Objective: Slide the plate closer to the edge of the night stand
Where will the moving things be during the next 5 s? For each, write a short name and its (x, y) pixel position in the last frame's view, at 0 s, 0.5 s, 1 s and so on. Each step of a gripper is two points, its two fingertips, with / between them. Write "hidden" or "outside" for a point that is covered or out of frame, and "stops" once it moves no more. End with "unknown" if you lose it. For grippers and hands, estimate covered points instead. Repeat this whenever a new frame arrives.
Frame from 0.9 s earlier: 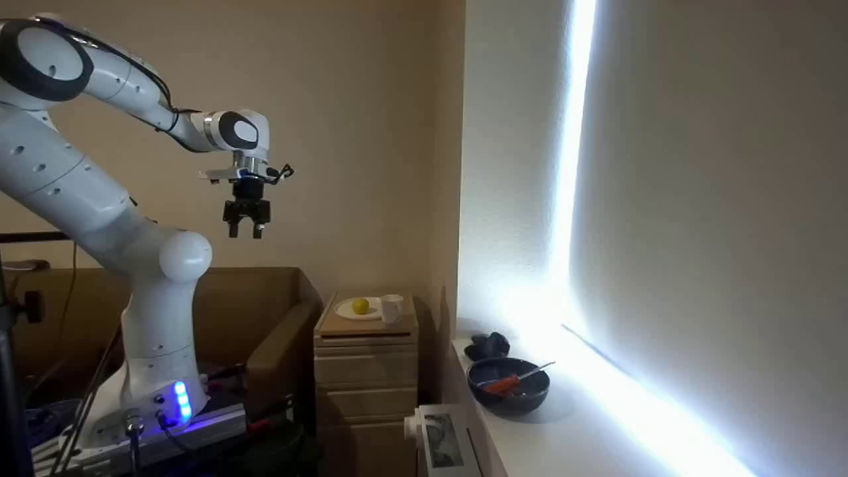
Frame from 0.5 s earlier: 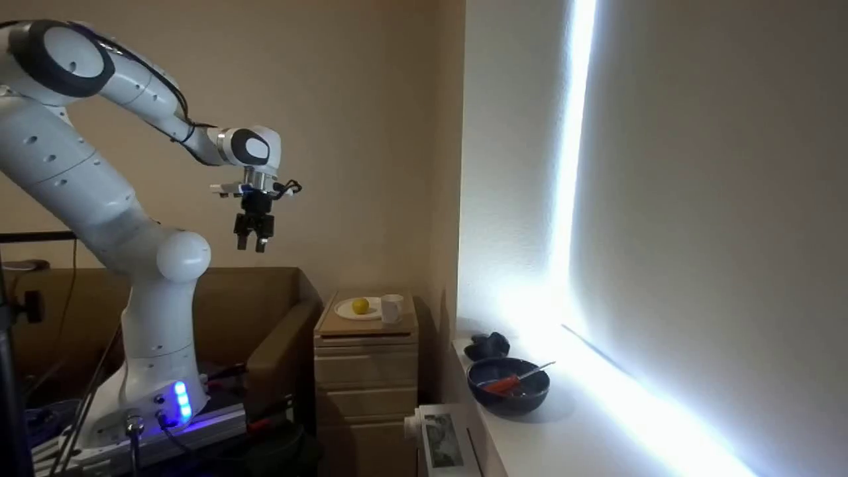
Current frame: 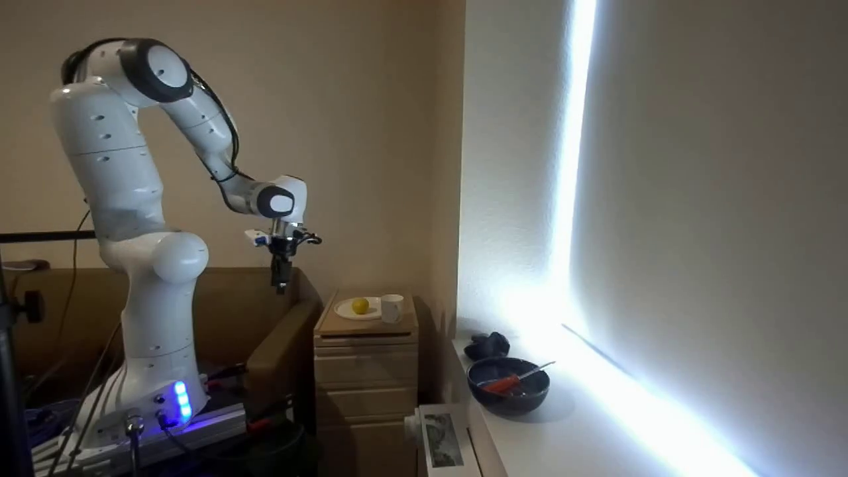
gripper: (281, 293)/(275, 286) (287, 297)/(285, 289) (299, 299)/(305, 287) (305, 300)/(314, 288) (323, 310)/(333, 296) (324, 313)/(335, 300) (323, 312)/(335, 301) (333, 310)/(346, 299) (333, 322)/(346, 311) stops

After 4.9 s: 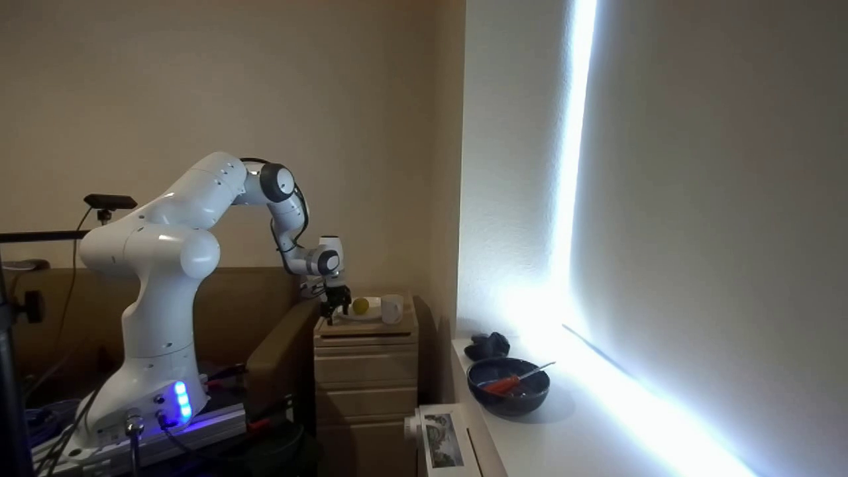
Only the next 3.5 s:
gripper: (332, 325)/(345, 316) (327, 325)/(341, 317) (319, 323)/(335, 319) (320, 324)/(336, 320) (318, 328)/(335, 325) (317, 328)/(334, 325) (316, 328)/(333, 323) (314, 322)/(330, 316)

